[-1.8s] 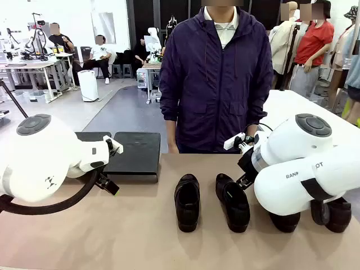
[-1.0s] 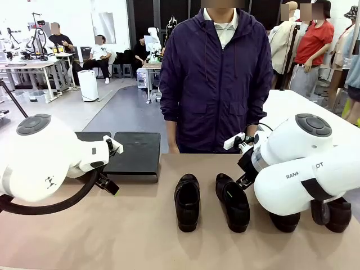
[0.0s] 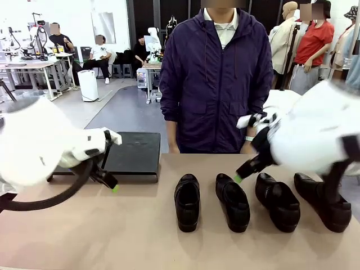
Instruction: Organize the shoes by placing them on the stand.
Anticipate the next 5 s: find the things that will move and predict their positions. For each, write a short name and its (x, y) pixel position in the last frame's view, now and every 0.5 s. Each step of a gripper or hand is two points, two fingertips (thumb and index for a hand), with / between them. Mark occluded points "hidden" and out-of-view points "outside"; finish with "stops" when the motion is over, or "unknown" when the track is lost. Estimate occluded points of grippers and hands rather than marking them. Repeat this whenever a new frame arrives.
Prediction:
black leather shoe: (278, 202) (278, 202) (278, 202) (278, 202) (278, 202) (278, 202) (277, 191) (270, 168) (239, 125) (231, 121) (225, 117)
hand on the left: (179, 157)/(175, 164) (179, 157)/(175, 164) (179, 157)/(175, 164) (179, 157)/(175, 164) (177, 156)/(172, 161) (175, 154)/(169, 157) (176, 154)/(169, 156) (177, 154)/(171, 157) (177, 155)/(171, 159) (172, 156)/(167, 160) (174, 149)/(171, 154)
hand on the right: (240, 154)/(245, 161) (240, 154)/(245, 161) (241, 154)/(245, 161) (230, 151)/(235, 154) (257, 173)/(262, 183) (284, 195)/(289, 213) (295, 191)/(300, 211) (287, 164)/(291, 185) (248, 116)/(250, 141) (239, 111)/(242, 133) (233, 106)/(237, 127)
robot's left gripper: (115, 191)/(97, 180) (46, 153)/(32, 146) outside stops
robot's right gripper: (254, 173)/(235, 183) (331, 141)/(309, 145) outside outside outside outside outside/(346, 145) outside outside outside/(331, 156) (263, 154)/(233, 157)

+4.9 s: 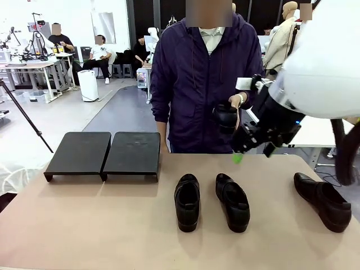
black leather shoe: (224, 117) (229, 116) (232, 115) (232, 116) (230, 114) (225, 111) (227, 111) (233, 114) (244, 128) (260, 161) (275, 193)
small reddish-brown shoe brush: hidden hidden (214, 102) (215, 101) (201, 119) (180, 147) hidden hidden hidden hidden hidden
hand on the left: (169, 156)/(164, 161) (196, 123)/(198, 125) (217, 97)/(225, 96) (219, 98)/(226, 97) (206, 117)/(208, 119) (179, 149)/(174, 155) (170, 155)/(166, 160) (174, 155)/(169, 160) stops
hand on the right: (232, 107)/(236, 127) (236, 105)/(241, 126) (240, 104)/(245, 126) (242, 104)/(245, 127) (240, 103)/(243, 126) (235, 101)/(238, 123) (237, 101)/(240, 122) (244, 104)/(247, 124) (256, 119)/(259, 138) (275, 153)/(279, 169) (294, 187)/(300, 200)
robot's right gripper: (268, 156)/(238, 160) (266, 156)/(236, 159) (265, 165)/(233, 166) outside/(319, 204) (333, 193)/(293, 189) (271, 178)/(241, 176) (308, 188)/(274, 184) outside/(337, 190) (335, 185)/(297, 181) outside outside

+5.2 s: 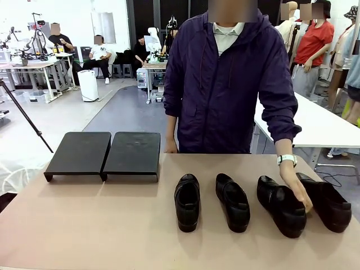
black leather shoe: (187, 202) (187, 202) (187, 202) (187, 202) (187, 202) (187, 202) (187, 202) (187, 202) (188, 202) (186, 197) (183, 191)
hand on the left: (177, 155)/(171, 159) (176, 155)/(171, 160) (173, 155)/(168, 161) (168, 155)/(162, 161) (167, 155)/(162, 161) (167, 155)/(162, 161) (167, 156)/(162, 161) (173, 156)/(168, 161) (178, 156)/(174, 161) stops
hand on the right: (301, 200)/(308, 212) (272, 169)/(280, 173) (226, 148)/(229, 153) (230, 155)/(235, 161) (229, 156)/(234, 161) outside outside outside outside outside outside
robot's right gripper: outside outside (271, 178)/(239, 171) (213, 176)/(183, 169) (214, 185)/(186, 179) (214, 204)/(186, 198) (214, 211)/(188, 204) (209, 210)/(187, 204) (203, 210)/(194, 207) (199, 209)/(198, 208) (198, 205)/(197, 204)

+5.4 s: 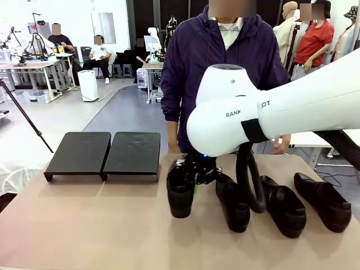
black leather shoe: (181, 186) (141, 202) (122, 213) (126, 218) (131, 220) stops
black leather shoe: (324, 201) (324, 201) (324, 201) (319, 193) (303, 172) (268, 138) hidden hidden (221, 106) (220, 105) (224, 106)
hand on the left: (181, 155)/(176, 161) outside outside outside outside outside outside (171, 154)/(166, 160) stops
hand on the right: (275, 143)/(271, 154) (318, 161)/(325, 172) (335, 188)/(345, 198) (332, 188)/(343, 199) (316, 167)/(326, 181) (277, 127)/(284, 147) outside outside (228, 95)/(233, 118) (228, 93)/(233, 117) (231, 94)/(236, 119)
robot's right gripper: (195, 191)/(194, 191) (154, 208)/(153, 208) (127, 219)/(126, 219) (139, 223)/(138, 222) (145, 225)/(133, 223) (152, 216)/(127, 211) (174, 190)/(144, 184) (224, 205)/(190, 202) (287, 212)/(256, 209) (287, 212)/(256, 209) (302, 216)/(275, 214)

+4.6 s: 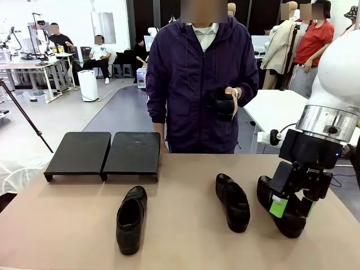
black leather shoe: (220, 104) (225, 106) (231, 107) (237, 107) (238, 107) (239, 108) stops
small reddish-brown shoe brush: hidden hidden (183, 139) (214, 86) (226, 90) (225, 89) stops
hand on the left: (168, 155)/(164, 160) (171, 154)/(166, 160) (188, 137)/(183, 143) (216, 78)/(220, 87) (229, 86)/(238, 88) (229, 85)/(238, 88) (229, 85)/(237, 87) (228, 84)/(236, 87) (228, 84)/(237, 86) stops
hand on the right: (228, 93)/(233, 116) (232, 95)/(237, 119) (238, 95)/(243, 120) (244, 96)/(248, 121) (244, 96)/(250, 121) (245, 97)/(251, 121) (246, 97)/(252, 121) (246, 96)/(251, 120) (248, 95)/(254, 118) stops
robot's left gripper: outside outside outside outside outside outside outside (124, 167)/(101, 158) (140, 171)/(111, 168) (147, 180)/(117, 176) (161, 197)/(130, 202)
robot's right gripper: (287, 212)/(256, 209) (302, 215)/(275, 212) outside outside stops

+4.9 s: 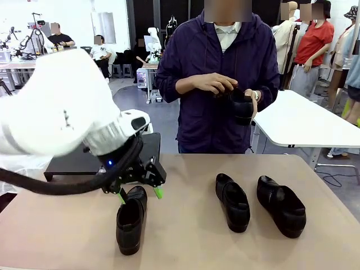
black leather shoe: (131, 220) (131, 220) (131, 220) (131, 220) (131, 220) (133, 220) (128, 206) (118, 188) (105, 184) (91, 164) (55, 128)
robot's left gripper: (160, 195)/(128, 199) (166, 209)/(136, 209) (165, 220)/(136, 219) (160, 232)/(131, 230) (154, 229)/(139, 228) (146, 229)/(145, 229) (142, 226)/(141, 226) (129, 199)/(127, 199) (104, 196)/(102, 195) (107, 197)/(105, 197) (71, 141)/(69, 141)

